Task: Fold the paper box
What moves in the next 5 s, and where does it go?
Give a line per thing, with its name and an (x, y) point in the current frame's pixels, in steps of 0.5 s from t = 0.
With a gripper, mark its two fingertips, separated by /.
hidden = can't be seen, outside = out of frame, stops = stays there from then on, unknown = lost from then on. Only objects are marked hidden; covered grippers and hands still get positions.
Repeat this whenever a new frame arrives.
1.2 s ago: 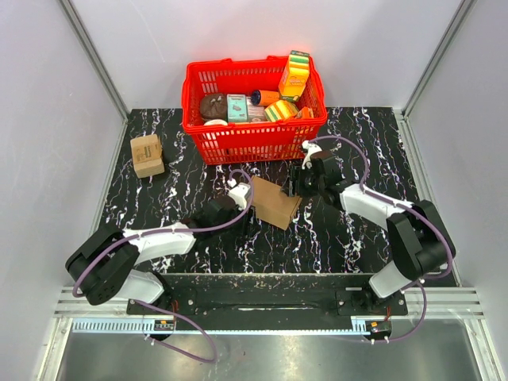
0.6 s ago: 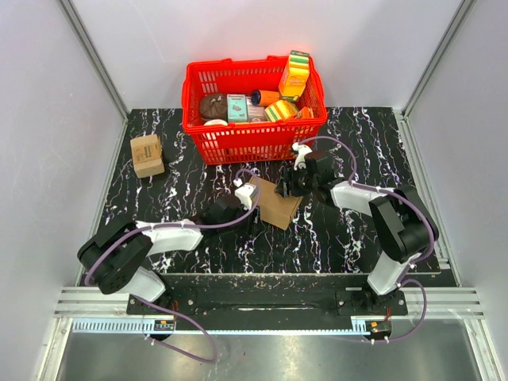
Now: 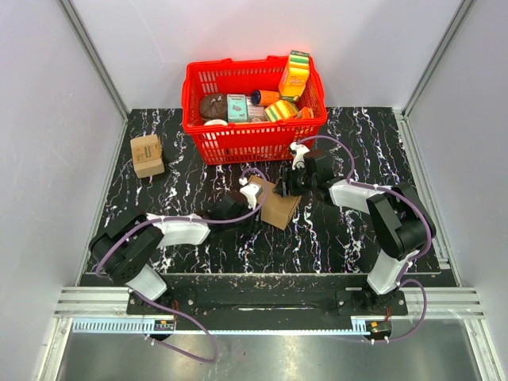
robot's left gripper: (255, 223)/(262, 226) (259, 218)/(265, 221) (261, 217)/(266, 219) (237, 216)/(245, 219) (223, 213)/(229, 214) (235, 209)/(239, 210) (238, 204)/(240, 204) (241, 201)/(241, 201) (242, 201)/(242, 201) (237, 214)/(237, 214) (244, 224)/(244, 224)
robot's right gripper: (275, 190)/(285, 187) (274, 191)/(283, 189) (274, 192)/(283, 189) (275, 186)/(286, 182) (272, 181)/(283, 178) (278, 174)/(281, 173) (274, 178)/(275, 177) (267, 180)/(268, 179) (264, 182)/(265, 181) (266, 186)/(269, 184) (279, 191)/(287, 188)

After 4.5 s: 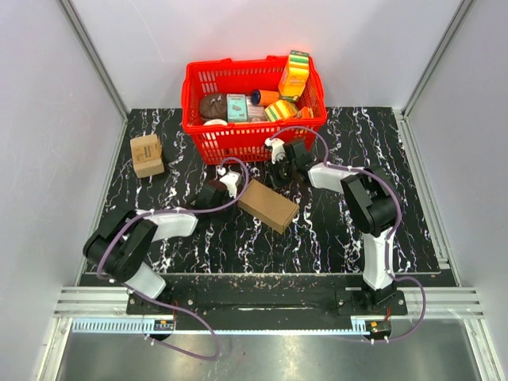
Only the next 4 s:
robot's left gripper: (239, 212)/(239, 212) (240, 221)/(240, 221) (271, 234)/(271, 234) (277, 233)/(277, 233) (270, 237)/(270, 237) (234, 228)/(234, 228) (239, 212)/(239, 212) (243, 210)/(243, 210) (234, 227)/(241, 227)
robot's right gripper: (265, 185)/(268, 183) (278, 190)/(286, 187) (289, 201)/(296, 198) (291, 202)/(297, 200) (291, 204)/(301, 201) (281, 188)/(290, 185) (275, 190)/(279, 188) (268, 195)/(272, 193) (273, 199)/(281, 195)

